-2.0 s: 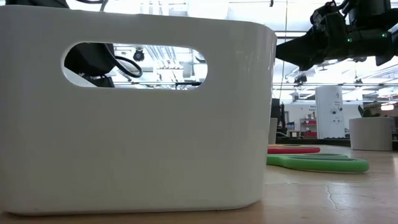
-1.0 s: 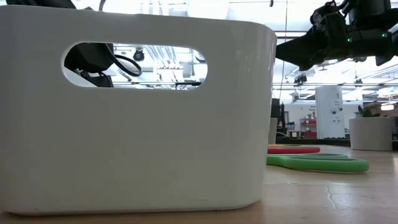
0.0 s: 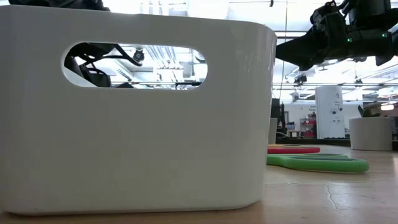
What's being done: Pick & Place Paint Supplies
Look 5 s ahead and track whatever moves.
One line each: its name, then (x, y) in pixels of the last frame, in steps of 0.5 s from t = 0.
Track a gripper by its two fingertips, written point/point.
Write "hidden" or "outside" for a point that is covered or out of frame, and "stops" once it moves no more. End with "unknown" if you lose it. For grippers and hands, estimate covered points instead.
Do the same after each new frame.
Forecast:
white plastic bin with handle slots: (131, 113) (131, 113) (131, 113) (131, 113) (131, 113) (131, 113) (131, 113) (131, 113) (131, 113) (114, 88) (115, 80)
robot's left gripper: (99, 141)/(100, 141) (97, 139)/(98, 138) (97, 136)/(98, 136) (88, 133)/(99, 130) (51, 116)/(69, 110) (40, 124)/(55, 120) (31, 129)/(48, 127) (30, 131)/(46, 130) (29, 143)/(45, 141) (18, 143)/(35, 142) (10, 143)/(26, 143)

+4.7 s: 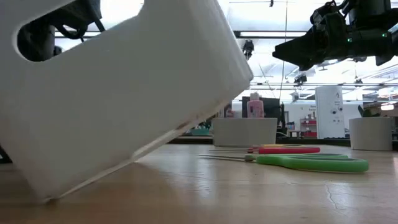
white plastic bin with handle slots: (103, 72) (123, 85) (143, 99) (163, 113) stops
dark-handled paintbrush: hidden hidden hidden (31, 159) (35, 157) (38, 155) (40, 154) hidden hidden hidden (167, 47)
robot's left gripper: (9, 143)/(26, 143) (11, 143)/(27, 143) (16, 146)/(28, 147) (27, 147)/(30, 147) (29, 143)/(33, 143) (33, 138)/(36, 138) (33, 133)/(36, 133) (64, 115)/(67, 114) (88, 69)/(91, 68) (134, 3)/(136, 0) outside

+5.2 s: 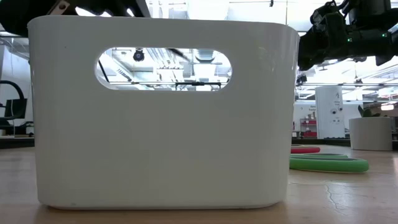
white plastic bin with handle slots: (163, 113) (156, 107) (133, 93) (134, 100) (134, 106) (134, 113) (134, 113) (134, 113) (131, 113) stops
robot's left gripper: (156, 7)/(160, 3) (126, 58)/(130, 55) (117, 72)/(138, 54) (125, 32)/(140, 18) (92, 85)/(106, 81) (93, 116)/(108, 113) (74, 127)/(91, 124) (70, 134)/(86, 133) (73, 134)/(89, 132) (70, 125)/(88, 123) (66, 129)/(85, 127)

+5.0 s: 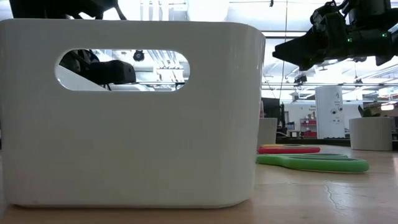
white plastic bin with handle slots: (129, 113) (129, 113) (129, 113) (129, 113) (129, 113) (127, 113) (110, 113) (96, 112) stops
robot's left gripper: (66, 129)/(85, 127) (67, 129)/(88, 126) (62, 143)/(83, 139) (80, 145)/(98, 142) (81, 146)/(98, 144) (75, 144)/(92, 142) (81, 141)/(93, 139) (88, 133)/(106, 130) (82, 131)/(103, 128) (110, 135)/(126, 133) (109, 144)/(126, 141)

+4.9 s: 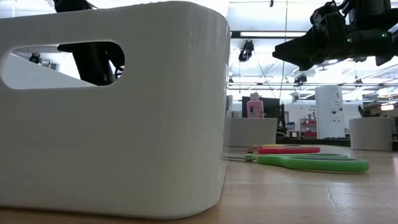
robot's left gripper: (109, 144)/(126, 141) (107, 140)/(121, 139) (95, 144)/(106, 144) (65, 142)/(76, 144) (34, 140)/(46, 142) (16, 138)/(27, 141) (42, 99)/(59, 99) outside/(27, 106) outside/(20, 101) outside/(18, 139) outside/(14, 138)

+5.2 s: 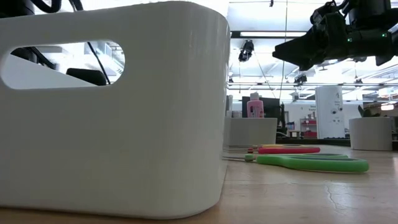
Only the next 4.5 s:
robot's left gripper: outside/(22, 142) outside/(26, 144) (14, 146)/(15, 145) (13, 146)/(16, 146) (9, 135)/(12, 135) outside/(1, 112) (34, 46)/(37, 46) (141, 14)/(142, 13) (143, 12)/(145, 11) (101, 49)/(103, 48)

